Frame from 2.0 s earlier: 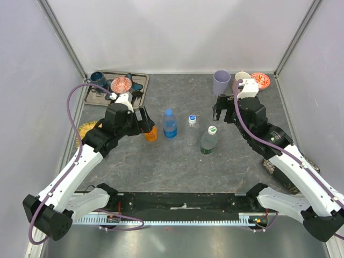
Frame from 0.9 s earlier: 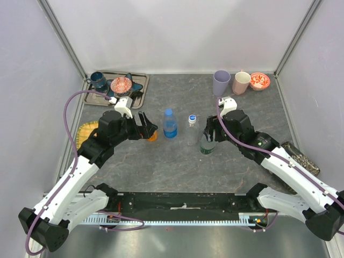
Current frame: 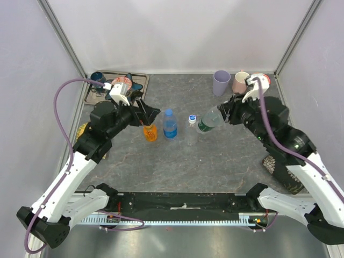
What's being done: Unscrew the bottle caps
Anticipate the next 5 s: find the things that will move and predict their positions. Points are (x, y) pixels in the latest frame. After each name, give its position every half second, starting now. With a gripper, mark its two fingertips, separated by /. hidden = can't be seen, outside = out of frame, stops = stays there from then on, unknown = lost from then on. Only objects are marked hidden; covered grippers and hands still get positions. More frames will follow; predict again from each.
clear bottle with green label: (212, 119) (186, 121) (170, 121) (165, 118) (165, 119) (165, 112) (164, 107) (166, 108) (165, 109) (165, 113) (172, 126)
white and green bottle cap: hidden (211, 101) (193, 96) (188, 93) (187, 93) (183, 85) (180, 81) (181, 81) (181, 82) (182, 86) (189, 102)
robot's left gripper: (144, 109)/(159, 110) (169, 78)/(176, 93) (182, 99)/(182, 115) (181, 108)/(181, 124) (182, 111)/(182, 123) (175, 100)/(182, 111) (171, 94)/(182, 105) (171, 94)/(183, 104) (171, 94)/(182, 104) (171, 97)/(182, 108) (188, 119)/(190, 133)
robot's right gripper: (220, 106)/(227, 104) (203, 102)/(208, 99) (185, 98)/(189, 95) (181, 96)/(184, 93) (178, 98)/(183, 93) (193, 79)/(206, 76) (183, 75)/(195, 76) (178, 75)/(187, 75) (179, 76)/(184, 76) (178, 80)/(183, 80) (185, 100)/(188, 95)

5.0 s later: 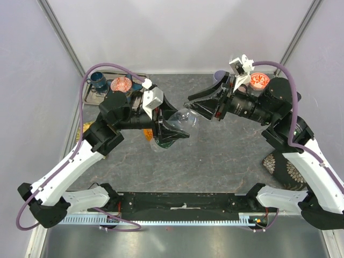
clear bottle with green label: (173, 127) (172, 127) (170, 117) (168, 111) (167, 110) (166, 110) (167, 114) (174, 126) (171, 132) (172, 127) (173, 119)
white and green bottle cap: (189, 104) (191, 103) (188, 93) (184, 84) (183, 81) (182, 82) (184, 87) (193, 103) (192, 117) (192, 106) (190, 94)
robot's left gripper: (189, 120)/(189, 135) (190, 125)/(185, 138) (183, 106)/(187, 119) (176, 97)/(186, 108) (175, 96)/(186, 107) (174, 96)/(184, 107) (176, 102)/(185, 113) (191, 120)/(186, 134) (188, 132)/(177, 144) (189, 123)/(182, 136) (187, 105)/(192, 117)
robot's right gripper: (185, 101)/(188, 96) (185, 107)/(191, 93) (192, 77)/(208, 70) (183, 77)/(196, 75) (181, 79)/(191, 78) (183, 80)/(184, 80) (181, 87)/(184, 86) (190, 105)/(191, 100) (189, 123)/(189, 115) (188, 122)/(190, 100) (193, 83)/(206, 72)

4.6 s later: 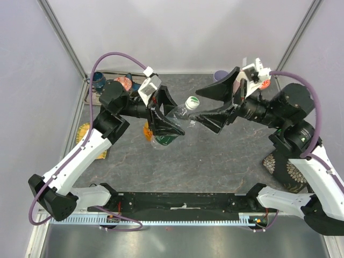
clear bottle with green label: (174, 125) (173, 116) (171, 108) (171, 109) (171, 109) (173, 111) (177, 122) (174, 128) (171, 134) (171, 132) (171, 130)
white and green bottle cap: (192, 103) (189, 91) (185, 80) hidden (185, 81) (190, 84) (195, 99) (193, 108) (191, 117) (192, 114) (191, 109)
robot's left gripper: (189, 119)/(185, 132) (183, 99)/(190, 111) (176, 94)/(187, 104) (176, 95)/(188, 105) (176, 95)/(188, 105) (181, 99)/(191, 110) (192, 115)/(192, 130) (191, 131)/(182, 143) (187, 132)/(178, 143) (187, 130)/(179, 141) (187, 126)/(180, 137)
robot's right gripper: (190, 113)/(196, 91) (189, 79)/(202, 73) (184, 76)/(198, 74) (181, 78)/(192, 77) (184, 80)/(189, 79) (186, 84)/(191, 82) (189, 102)/(192, 95) (188, 119)/(188, 110) (188, 122)/(187, 114) (187, 118)/(188, 109) (186, 117)/(189, 101)

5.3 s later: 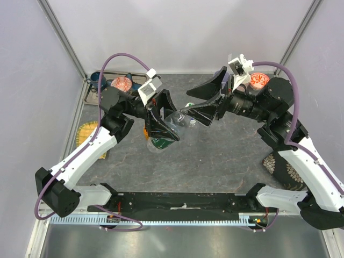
clear bottle with green label: (170, 130) (172, 123) (172, 107) (170, 108) (170, 109) (170, 109) (170, 110) (172, 115) (174, 131) (169, 130) (155, 127)
white and green bottle cap: (190, 107) (190, 99) (185, 78) (184, 81) hidden hidden hidden (190, 89) (196, 111) (204, 105) hidden
robot's left gripper: (187, 126)/(180, 137) (189, 115)/(187, 126) (180, 95)/(189, 105) (174, 94)/(185, 103) (174, 94)/(186, 103) (174, 94)/(186, 103) (174, 95)/(186, 104) (182, 101)/(190, 114) (190, 129)/(182, 142) (187, 128)/(179, 139) (170, 114)/(171, 128)
robot's right gripper: (182, 108)/(187, 92) (188, 89)/(198, 77) (188, 75)/(204, 72) (183, 73)/(199, 72) (179, 75)/(193, 74) (180, 76)/(191, 76) (183, 78)/(187, 78) (186, 86)/(190, 83) (191, 118)/(190, 110) (208, 98)/(210, 91) (225, 111)/(231, 113)

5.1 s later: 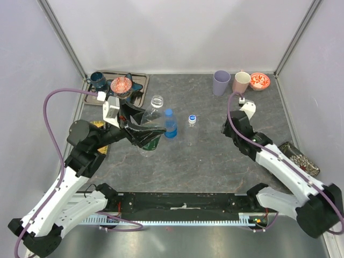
clear bottle with green label: (151, 127) (150, 129) (149, 131) (151, 131) (159, 130) (178, 129) (180, 128) (186, 116) (197, 97) hidden hidden
robot's left gripper: (163, 114)/(166, 127) (158, 120)/(164, 131) (157, 121)/(163, 132) (157, 121)/(163, 132) (168, 122)/(173, 131) (193, 122)/(194, 132) (196, 119)/(198, 129) (190, 112)/(196, 127) (147, 100)/(164, 109) (139, 112)/(156, 122) (141, 116)/(157, 126)
robot's right gripper: (226, 125)/(231, 127) (223, 140)/(228, 142) (221, 138)/(227, 140) (218, 137)/(229, 140) (224, 86)/(239, 89) (196, 101)/(207, 94) (193, 104)/(201, 100) (195, 102)/(199, 100) (231, 63)/(237, 64) (242, 72)/(248, 74) (240, 77)/(245, 79)

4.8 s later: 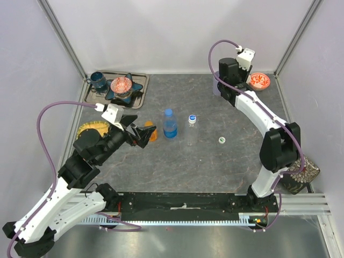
clear bottle with blue and white cap: (192, 131) (192, 131) (192, 131) (192, 131) (192, 131) (192, 131) (192, 131) (192, 131) (192, 131) (191, 124) (181, 121)
robot's left gripper: (139, 116)/(156, 125) (144, 117)/(160, 126) (145, 117)/(161, 126) (146, 118)/(162, 127) (146, 118)/(162, 127) (146, 118)/(162, 127) (140, 117)/(157, 123) (140, 121)/(157, 127) (140, 123)/(157, 129) (139, 120)/(157, 126) (164, 98)/(173, 112)
robot's right gripper: (243, 74)/(248, 76) (238, 79)/(243, 81) (237, 78)/(244, 80) (234, 77)/(245, 81) (230, 77)/(244, 82) (234, 60)/(251, 68) (189, 103)/(205, 99) (186, 114)/(202, 110) (186, 121)/(195, 118) (197, 109)/(203, 108) (190, 104)/(194, 102)

